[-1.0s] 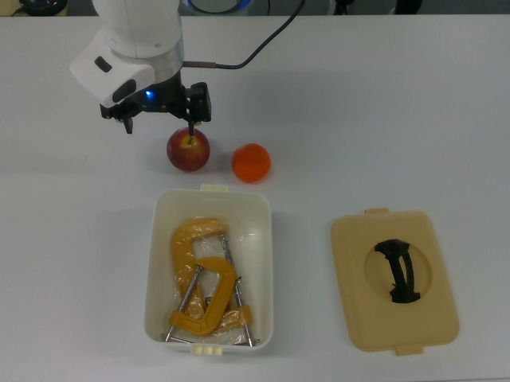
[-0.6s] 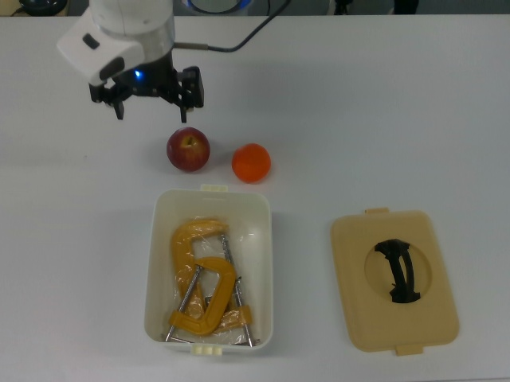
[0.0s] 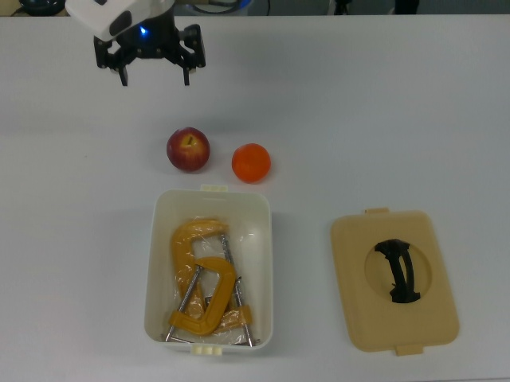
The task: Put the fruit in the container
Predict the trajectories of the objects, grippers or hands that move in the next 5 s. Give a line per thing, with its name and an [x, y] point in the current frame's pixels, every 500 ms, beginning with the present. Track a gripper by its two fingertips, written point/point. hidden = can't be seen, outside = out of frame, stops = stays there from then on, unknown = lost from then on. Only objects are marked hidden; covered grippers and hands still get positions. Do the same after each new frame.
red apple: [188, 150] [188, 150] [188, 150] [188, 149] [188, 149] [185, 154] [184, 191] [191, 229] [191, 237] stops
gripper: [127, 81]/[183, 80] [144, 122]/[195, 120] [162, 154]/[209, 150] [163, 153]/[208, 148] [167, 153]/[208, 148] [163, 152]/[212, 148] [160, 191]/[211, 192] [161, 201]/[217, 203] [172, 160]/[225, 161] [207, 147]/[255, 143] [225, 145]/[270, 138]

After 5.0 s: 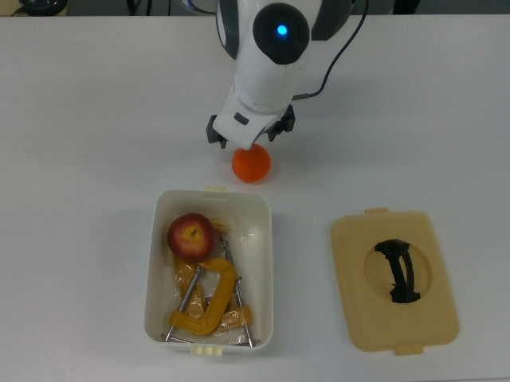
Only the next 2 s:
orange fruit: [251, 163] [251, 163] [251, 166] [240, 169] [220, 199]
gripper: [225, 145]/[270, 138] [228, 160]/[270, 152] [231, 166]/[266, 160] [218, 167]/[261, 165] [196, 192]/[245, 195]

